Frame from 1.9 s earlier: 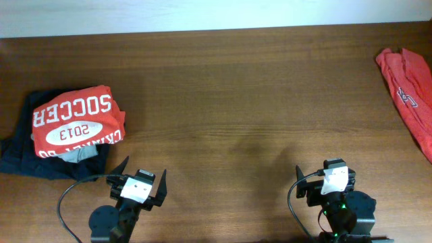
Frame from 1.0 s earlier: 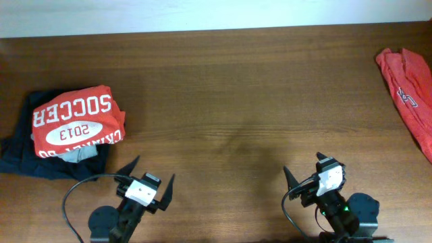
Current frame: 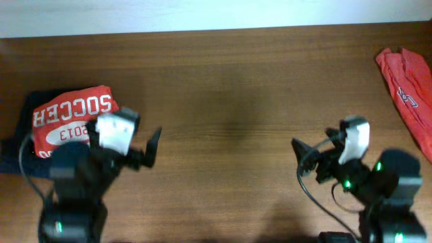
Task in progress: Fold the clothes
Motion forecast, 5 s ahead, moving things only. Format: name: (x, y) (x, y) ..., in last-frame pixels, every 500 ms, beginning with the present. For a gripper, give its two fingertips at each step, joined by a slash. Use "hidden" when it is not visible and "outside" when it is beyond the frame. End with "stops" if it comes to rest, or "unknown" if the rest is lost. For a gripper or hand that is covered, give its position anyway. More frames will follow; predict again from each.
red McKinney Boyd soccer T-shirt: (413, 99) (413, 99) (413, 99) (413, 99) (411, 95) (373, 101) (313, 113) (262, 130) (244, 139) (234, 144) (234, 144)
robot's left gripper: (118, 111)/(158, 126) (140, 95)/(172, 106) (142, 98)/(173, 109) (142, 98)/(173, 108) (142, 98)/(173, 108) (142, 99)/(173, 109) (142, 95)/(173, 105) (132, 90)/(165, 100) (108, 86)/(144, 90) (105, 90)/(140, 91) (149, 104)/(178, 111)
robot's right gripper: (291, 139)/(323, 128) (324, 90)/(356, 104) (409, 110)/(413, 115) (417, 110)/(417, 110) (412, 113)/(412, 113) (320, 86)/(320, 86) (244, 111)/(244, 111) (209, 151)/(209, 151) (200, 168)/(201, 166) (247, 112)/(278, 110) (306, 117)/(329, 127)

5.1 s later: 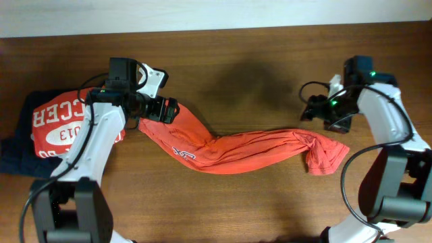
red McKinney Boyd soccer T-shirt: (234, 144) (234, 144) (230, 141) (221, 134) (214, 130) (210, 130) (205, 130) (204, 130) (204, 130) (202, 130) (199, 130)
robot's left gripper: (150, 103)/(178, 110) (167, 119)/(177, 121) (167, 88)/(167, 88) (155, 83)/(155, 83) (127, 63)/(127, 63) (119, 63)/(119, 63) (118, 63)/(118, 63) (118, 63)/(118, 63) (118, 63)/(118, 63) (119, 63)/(119, 63) (103, 59)/(103, 59)
robot's right gripper: (300, 119)/(322, 127) (285, 126)/(305, 130) (289, 123)/(306, 128) (286, 131)/(304, 134) (282, 131)/(301, 134) (282, 133)/(302, 135) (283, 151)/(305, 152) (281, 171)/(304, 176) (288, 160)/(305, 166) (300, 168)/(300, 169) (354, 126)/(355, 126)

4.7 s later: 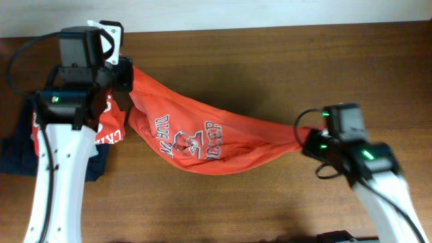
red McKinney Boyd soccer T-shirt: (200, 130) (199, 131) (199, 132) (207, 149) (216, 168) (231, 157) (234, 142) (228, 140) (228, 140) (237, 135) (254, 124)
robot's left gripper: (116, 63)/(116, 63) (82, 66)/(82, 66) (93, 59)/(93, 59) (92, 59)/(92, 59) (33, 110)/(33, 110) (79, 37)/(79, 37) (151, 17)/(154, 18) (134, 32)/(165, 39) (146, 62)/(165, 66) (147, 63)/(167, 67) (145, 71)/(166, 75)
robot's right gripper: (316, 141)/(316, 141) (355, 137)/(356, 138) (338, 136)/(341, 137) (340, 135)/(340, 135) (410, 142)/(411, 142) (408, 122)/(408, 122) (337, 64)/(342, 66) (338, 89)/(357, 97) (293, 101)/(293, 101) (310, 89)/(310, 89) (327, 88)/(334, 93)

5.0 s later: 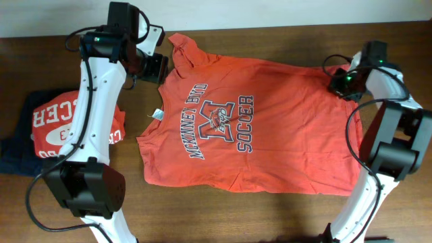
red McKinney Boyd soccer T-shirt: (254, 124) (254, 124) (254, 124) (254, 124) (260, 122) (262, 120) (262, 118) (261, 118) (260, 117) (259, 116) (255, 117)
robot's left gripper: (145, 70)/(166, 74) (132, 100)/(144, 101) (152, 154)/(161, 153) (156, 191)/(174, 184) (171, 158)/(171, 158) (159, 128)/(173, 124) (157, 154)/(172, 152) (167, 151)/(167, 151) (152, 111)/(152, 111) (147, 114)/(147, 114) (147, 114)/(147, 114)
robot's right gripper: (327, 88)/(334, 92) (366, 76)/(384, 87) (339, 130)/(360, 147) (330, 145)/(350, 161) (330, 143)/(351, 158) (331, 141)/(351, 157) (331, 142)/(352, 157) (331, 142)/(352, 157) (332, 153)/(356, 172) (322, 182)/(340, 202) (335, 185)/(335, 186)

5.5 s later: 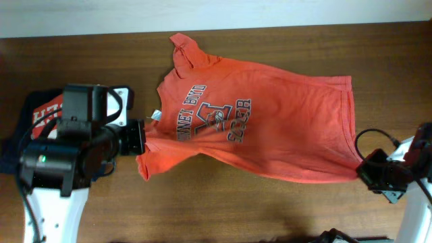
robot's left gripper: (139, 132)/(139, 132) (149, 105)/(149, 105) (152, 93)/(170, 94) (159, 40)/(181, 45) (188, 64)/(204, 64) (187, 67)/(199, 64) (199, 68)/(200, 68) (198, 68)/(198, 68) (192, 70)/(192, 70) stops
robot's right gripper: (361, 175)/(361, 175) (366, 142)/(366, 142) (351, 111)/(360, 123) (346, 84)/(360, 98) (344, 92)/(358, 106) (345, 96)/(360, 110) (345, 98)/(359, 113) (345, 99)/(360, 114) (337, 98)/(350, 112) (340, 86)/(351, 97) (336, 88)/(342, 95)

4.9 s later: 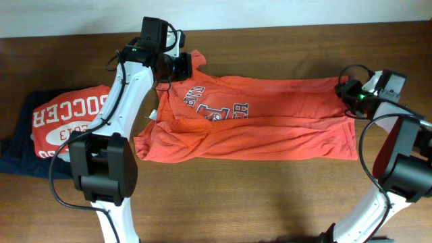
robot's right gripper: (335, 87)/(343, 96) (332, 87)/(338, 96) (353, 94)/(357, 104) (324, 88)/(331, 98) (334, 89)/(341, 98) (340, 85)/(347, 94) (342, 92)/(342, 92) (347, 80)/(351, 85) (331, 88)/(339, 98) (332, 84)/(338, 92) (336, 93)/(336, 93)

